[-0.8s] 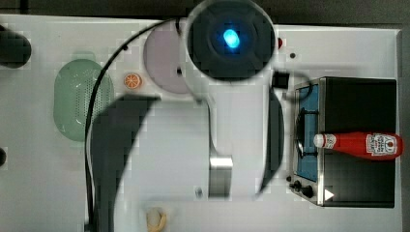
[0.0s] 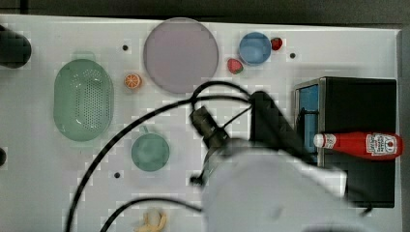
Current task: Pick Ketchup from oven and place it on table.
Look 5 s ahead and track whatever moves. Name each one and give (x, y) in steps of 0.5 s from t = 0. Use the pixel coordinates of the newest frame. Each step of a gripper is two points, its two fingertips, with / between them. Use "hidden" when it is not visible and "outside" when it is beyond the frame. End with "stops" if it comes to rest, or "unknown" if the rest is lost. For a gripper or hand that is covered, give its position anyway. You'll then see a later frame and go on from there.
red ketchup bottle: (363, 145) (363, 145) (363, 145) (363, 145) (365, 143) (362, 141) (326, 150) (278, 162) (230, 175) (217, 181) (220, 183)
gripper: (240, 168)/(210, 123) (305, 151)/(293, 112) (371, 168)/(373, 132) (380, 171)/(382, 136) (382, 153)/(386, 120) (376, 158)/(378, 134) (370, 154)/(368, 124) (255, 99)/(240, 72) (235, 117)/(220, 99) (232, 140)/(221, 125) (224, 129)/(208, 108)

